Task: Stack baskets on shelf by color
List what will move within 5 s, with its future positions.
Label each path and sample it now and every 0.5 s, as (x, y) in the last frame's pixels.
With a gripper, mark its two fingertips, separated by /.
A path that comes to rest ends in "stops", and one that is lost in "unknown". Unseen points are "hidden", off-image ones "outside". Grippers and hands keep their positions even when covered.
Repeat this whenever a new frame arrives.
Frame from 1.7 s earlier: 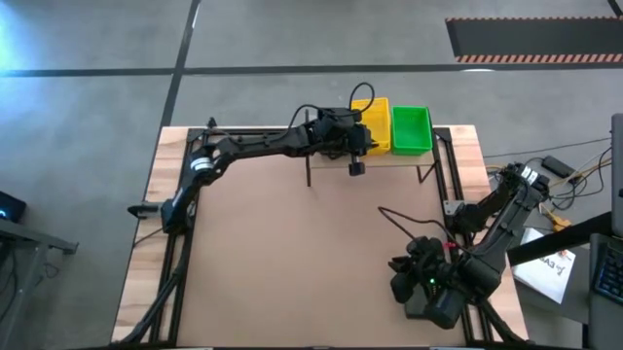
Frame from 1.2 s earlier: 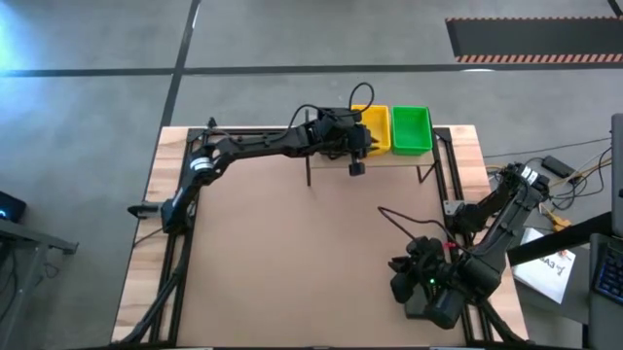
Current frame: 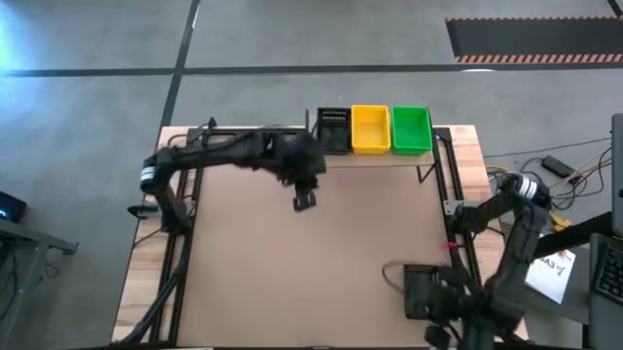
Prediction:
black plastic basket: (423, 292) (425, 293) (427, 295) (422, 288) (407, 292) (376, 220) (344, 148) (332, 126) stops
robot's left gripper: (317, 181)/(317, 185) (329, 250)/(329, 254) (331, 262)/(332, 265) (331, 259)/(332, 262) (312, 254)/(313, 257) (294, 237)/(294, 240) (289, 239)/(289, 241) (290, 234)/(290, 236) (290, 232)/(290, 235) (290, 232)/(290, 234) (290, 226)/(290, 229)
robot's right gripper: (419, 308)/(420, 304) (428, 322)/(428, 310) (427, 323)/(425, 315) (426, 323)/(425, 316) (417, 319)/(417, 319) (345, 251)/(345, 251) (320, 147)/(320, 147) (330, 144)/(330, 144) (332, 142)/(333, 137) (323, 144)/(324, 142) (325, 141)/(325, 141)

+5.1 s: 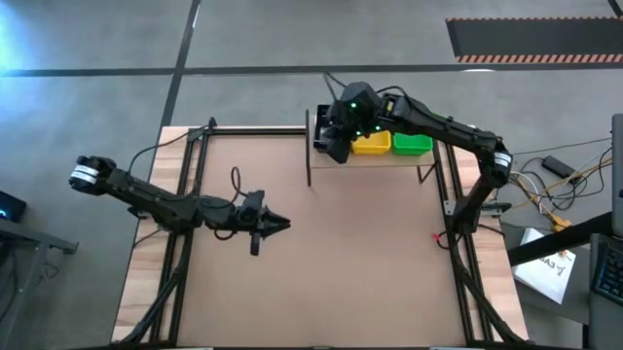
robot's left gripper: (290, 223)/(290, 225) (293, 208)/(293, 211) (296, 200)/(296, 202) (302, 202)/(303, 205) (322, 204)/(322, 207) (329, 206)/(330, 208) (329, 205)/(329, 208) (303, 205)/(303, 208) (262, 198)/(262, 201) (256, 200)/(256, 200) (250, 207)/(250, 207)
robot's right gripper: (325, 134)/(325, 134) (334, 144)/(334, 144) (359, 167)/(359, 167) (384, 213)/(384, 213) (392, 224)/(392, 224) (402, 223)/(402, 223) (397, 226)/(397, 226) stops

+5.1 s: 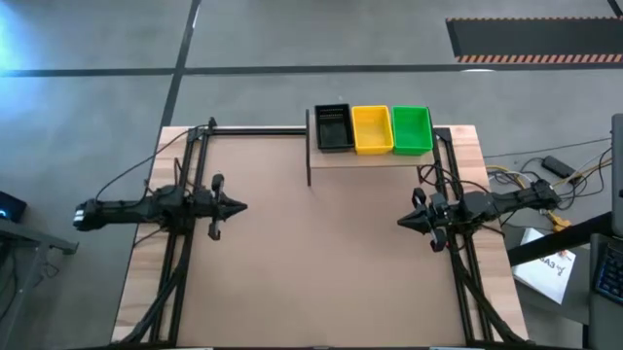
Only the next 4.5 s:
robot's right gripper: (395, 225)/(395, 225) (395, 224)/(395, 224) (395, 224)/(395, 224) (394, 204)/(394, 204) (395, 204)/(395, 204) (396, 225)/(396, 225) stops

